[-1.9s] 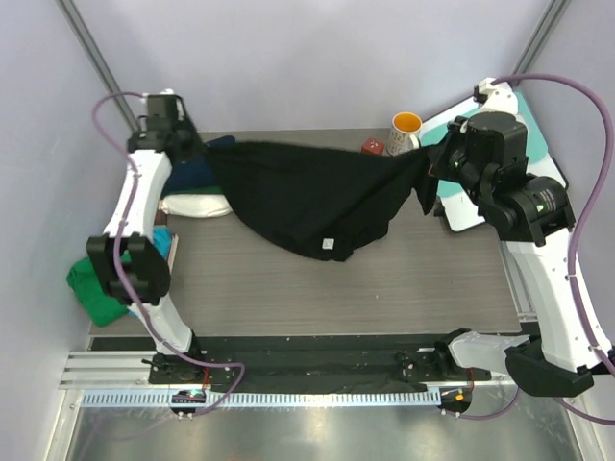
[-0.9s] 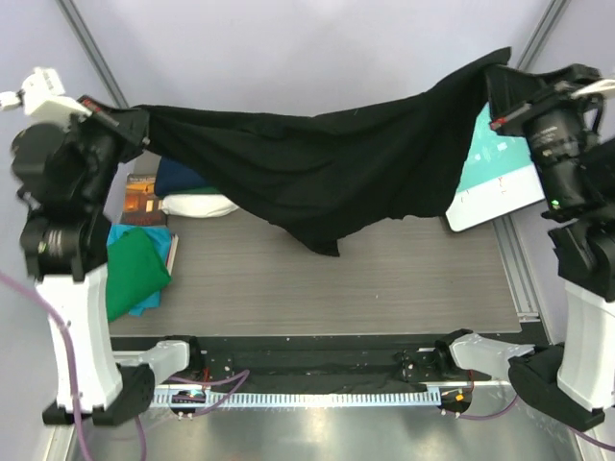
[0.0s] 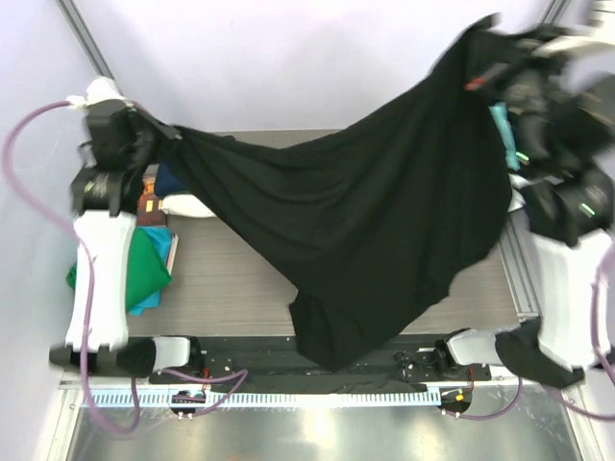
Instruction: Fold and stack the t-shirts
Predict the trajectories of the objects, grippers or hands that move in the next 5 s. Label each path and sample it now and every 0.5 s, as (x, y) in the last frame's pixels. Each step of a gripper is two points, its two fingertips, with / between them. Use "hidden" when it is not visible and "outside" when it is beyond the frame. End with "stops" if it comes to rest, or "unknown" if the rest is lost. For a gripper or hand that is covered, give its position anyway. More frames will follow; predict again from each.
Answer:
black floral t-shirt: (375, 207) (323, 247) (327, 244) (317, 266) (315, 272) (315, 272) (315, 272) (314, 267) (308, 249) (311, 229) (346, 256)
robot's left gripper: (177, 130)/(177, 130) (226, 215)/(226, 215) (227, 227)/(227, 227) (201, 254)/(217, 249) (219, 224)/(238, 216) (236, 233)/(253, 226) (247, 227)/(259, 223) (247, 222)/(248, 222) (226, 177)/(226, 177) (191, 187)/(192, 187) (194, 221)/(214, 212)
robot's right gripper: (474, 27)/(474, 27) (393, 144)/(393, 144) (390, 131)/(390, 131) (386, 221)/(386, 221) (394, 250)/(394, 250) (397, 249)/(397, 249) (397, 249)/(397, 249) (396, 245)/(396, 245) (413, 227)/(413, 227) (459, 153)/(459, 153) (454, 153)/(454, 153)

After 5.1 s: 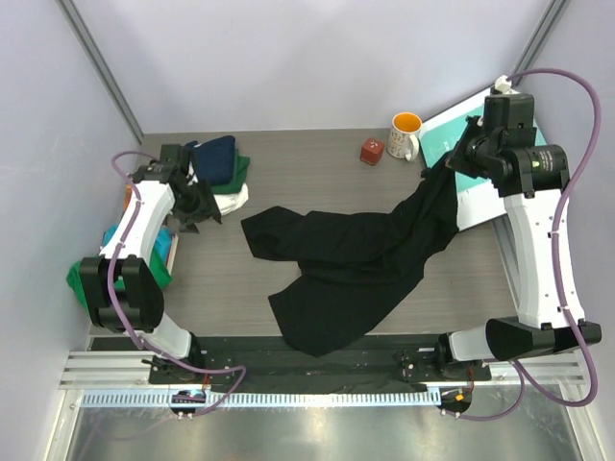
black floral t-shirt: (354, 262) (347, 265) (346, 266) (346, 266) (346, 266) (346, 266) (345, 266) (335, 250) (333, 213) (325, 172) (323, 155)
robot's left gripper: (200, 230)/(219, 221) (250, 231)/(269, 225) (269, 226)/(286, 220) (283, 221)/(300, 217) (293, 232)/(310, 228) (297, 227)/(311, 224) (304, 225)/(304, 225) (282, 183)/(283, 183) (199, 131)/(199, 131) (157, 126)/(157, 126) (147, 131)/(147, 131)
robot's right gripper: (450, 159)/(450, 159) (430, 192)/(430, 192) (425, 190)/(425, 190) (422, 189)/(422, 189) (421, 192)/(421, 192) (421, 192)/(421, 192) (421, 194)/(421, 194) (429, 193)/(429, 193) (469, 111)/(469, 111) (501, 60)/(501, 60) (507, 42)/(507, 42)

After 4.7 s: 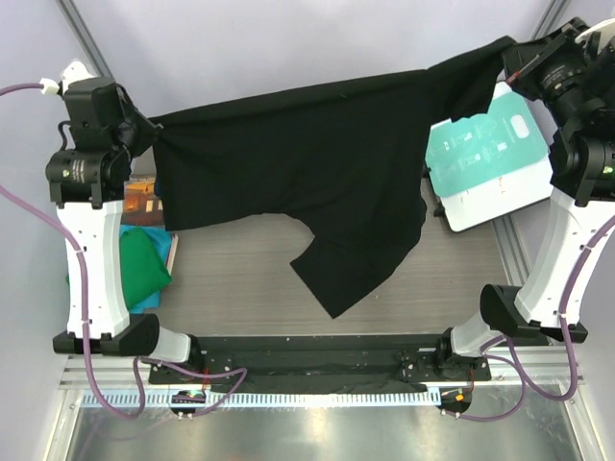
black floral t-shirt: (321, 159) (324, 153) (326, 146) (342, 97) (333, 152) (316, 215) (316, 234) (314, 240) (313, 240) (313, 242) (312, 248)
robot's left gripper: (149, 123)/(149, 123) (152, 141)/(152, 140) (188, 123)/(188, 123) (169, 90)/(169, 89) (199, 223)/(199, 223) (184, 239)/(188, 236) (169, 248)/(188, 238) (190, 218)/(207, 205) (237, 189)/(254, 179) (270, 209)/(285, 204) (278, 216)/(279, 216)
robot's right gripper: (509, 48)/(509, 48) (496, 49)/(496, 49) (461, 40)/(461, 40) outside (426, 179)/(426, 179) (418, 252)/(418, 252) (416, 256)/(423, 268) (400, 189)/(404, 202) (347, 169)/(350, 175) (349, 186)/(354, 190) (354, 204)/(354, 204)

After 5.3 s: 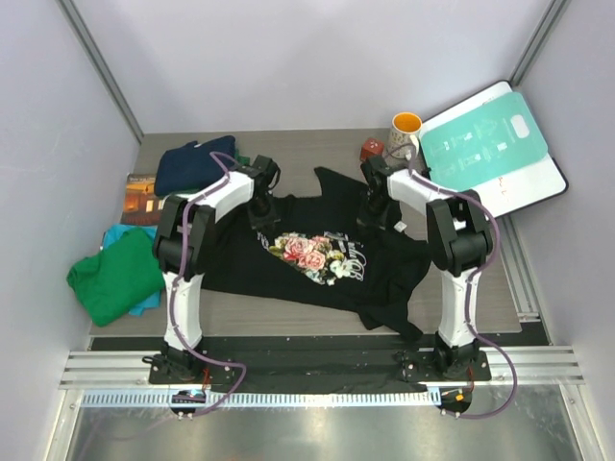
black floral t-shirt: (311, 251) (312, 276) (309, 278) (308, 279) (307, 279) (306, 279) (304, 276) stops
robot's left gripper: (271, 236)/(271, 236) (269, 269)/(269, 269) (256, 235)/(277, 232) (228, 231)/(248, 226) (226, 240)/(246, 236) (221, 241)/(241, 236) (208, 224)/(228, 218) (201, 203)/(218, 195) (199, 205)/(216, 198) (200, 205)/(217, 197) (203, 211)/(216, 205)
robot's right gripper: (361, 238)/(361, 238) (371, 276)/(371, 276) (359, 199)/(368, 201) (343, 202)/(357, 205) (337, 210)/(351, 212) (339, 215)/(339, 215) (348, 213)/(348, 213) (360, 214)/(360, 214) stops

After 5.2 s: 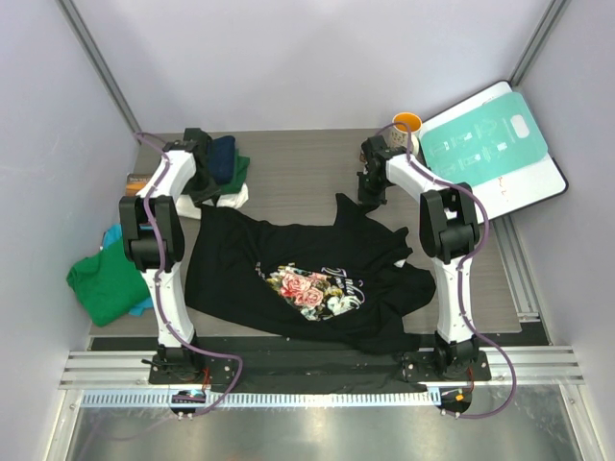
black floral t-shirt: (304, 274) (306, 273) (308, 269) (306, 275) (306, 274) (306, 274) (306, 274) (306, 275) (306, 274) (312, 267) (315, 262)
robot's left gripper: (206, 209)/(213, 205) (210, 207)/(210, 207) (209, 200)/(209, 200) (209, 202)/(209, 202) (209, 203)/(209, 203) (210, 206)/(210, 206) (210, 206)/(210, 206) (211, 206)/(211, 206) (212, 206)/(212, 206) (210, 192)/(210, 192) (209, 185)/(209, 185)
robot's right gripper: (362, 214)/(362, 214) (377, 211)/(377, 211) (376, 206)/(376, 206) (366, 242)/(372, 243) (395, 197)/(410, 200) (378, 211)/(392, 214) (378, 227)/(388, 229) (383, 229)/(383, 229) (387, 224)/(387, 224) (396, 164)/(396, 164) (393, 230)/(393, 230)

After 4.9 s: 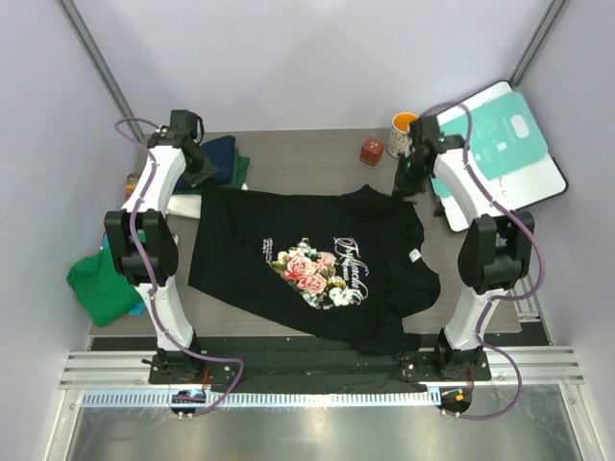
black floral t-shirt: (317, 259) (310, 270) (311, 269) (311, 269) (311, 270) (311, 270) (318, 260) (339, 233) (336, 213) (362, 185) (344, 192)
robot's left gripper: (209, 184)/(209, 183) (209, 186)/(209, 186) (209, 188)/(209, 188) (209, 192)/(210, 192) (210, 195)/(210, 195) (210, 195)/(210, 195) (211, 192)/(211, 192) (211, 145)/(211, 145) (201, 131)/(201, 131) (150, 142)/(150, 142) (148, 147)/(148, 147)
robot's right gripper: (393, 198)/(393, 198) (392, 257)/(399, 259) (389, 217)/(400, 220) (396, 233)/(407, 235) (398, 235)/(408, 237) (402, 239)/(402, 239) (402, 202)/(402, 202) (413, 117)/(413, 117) (409, 80)/(409, 80) (481, 30)/(481, 30) (507, 19)/(507, 19)

